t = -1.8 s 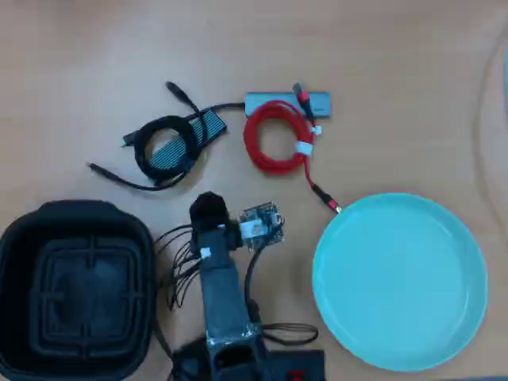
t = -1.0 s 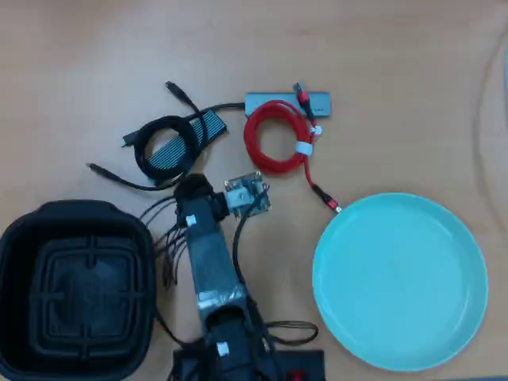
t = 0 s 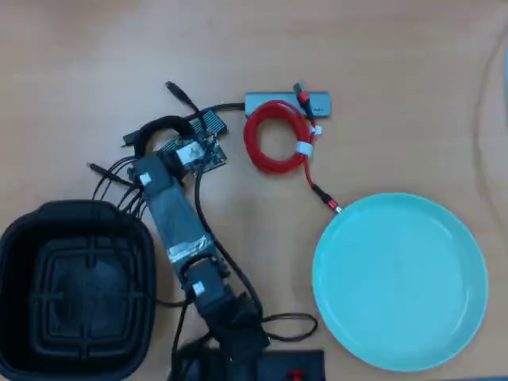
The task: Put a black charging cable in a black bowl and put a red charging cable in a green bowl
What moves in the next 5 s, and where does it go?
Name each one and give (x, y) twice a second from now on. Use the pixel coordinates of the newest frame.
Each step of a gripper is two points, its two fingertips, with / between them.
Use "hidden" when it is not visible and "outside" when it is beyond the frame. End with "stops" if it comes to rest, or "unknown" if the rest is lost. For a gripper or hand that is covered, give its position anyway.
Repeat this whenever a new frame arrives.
black coiled charging cable: (165, 148) (165, 148) (166, 147) (171, 146) (176, 146) (177, 147) (172, 148) (163, 155) (151, 175) (138, 211) (112, 244)
ribbed metal drive enclosure: (185, 144) (185, 144) (186, 145) (189, 150) (192, 156) (194, 160) stops
gripper: (152, 170)/(169, 194) (157, 174)/(172, 195) (168, 167)/(181, 188) (179, 161)/(186, 185) (187, 175)/(189, 182) (189, 176)/(189, 179) (175, 161)/(176, 163) (167, 151)/(168, 154) (153, 177)/(155, 180) (132, 211)/(134, 213) (90, 262)/(93, 264)

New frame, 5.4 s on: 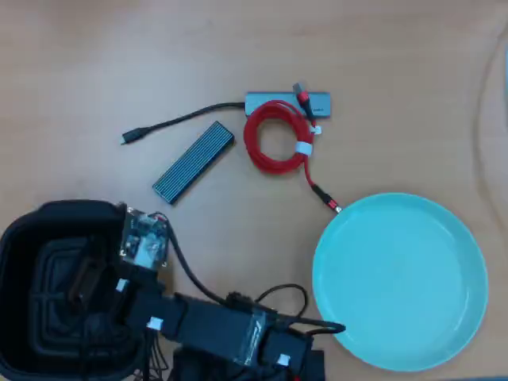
black coiled charging cable: (91, 271) (89, 282) (85, 289) (73, 283) (62, 277) stops
red coiled charging cable: (281, 140) (281, 140) (281, 140) (281, 140) (281, 140) (281, 140) (281, 140) (281, 140) (281, 140) (281, 140) (271, 144)
gripper: (77, 276)/(80, 277) (71, 306)/(74, 307) (77, 307)/(80, 307) (27, 309)/(85, 303) (52, 231)/(106, 247) (189, 151)/(207, 193) (250, 126)/(244, 171) (269, 132)/(248, 169) (265, 146)/(243, 180) (262, 141)/(240, 176) (244, 173)/(242, 175)

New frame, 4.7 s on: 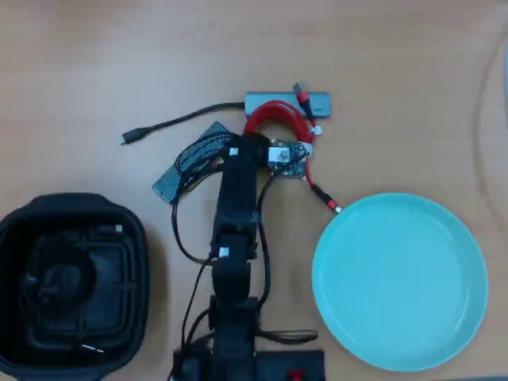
red coiled charging cable: (281, 140) (264, 148) (233, 148) (237, 161) (265, 171) (332, 206) (365, 258) (361, 275) (366, 268) (361, 260) (362, 257)
ribbed metal drive enclosure: (194, 162) (189, 161) (183, 160) stops
gripper: (259, 147)/(241, 175) (243, 173)/(242, 175) (228, 157)/(228, 158) (236, 160)/(235, 161) (264, 164)/(264, 164) (332, 197)/(331, 197) (373, 255)/(372, 255) (395, 273)/(375, 269) (417, 264)/(379, 257) (421, 235)/(382, 234) (414, 216)/(374, 216)

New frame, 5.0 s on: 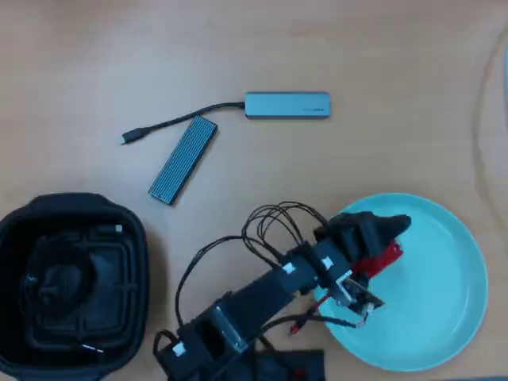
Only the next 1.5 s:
red coiled charging cable: (362, 257) (348, 251) (339, 248) (338, 248)
gripper: (414, 216)/(374, 216) (379, 184)/(344, 191) (310, 184)/(281, 205) (246, 175)/(236, 195)

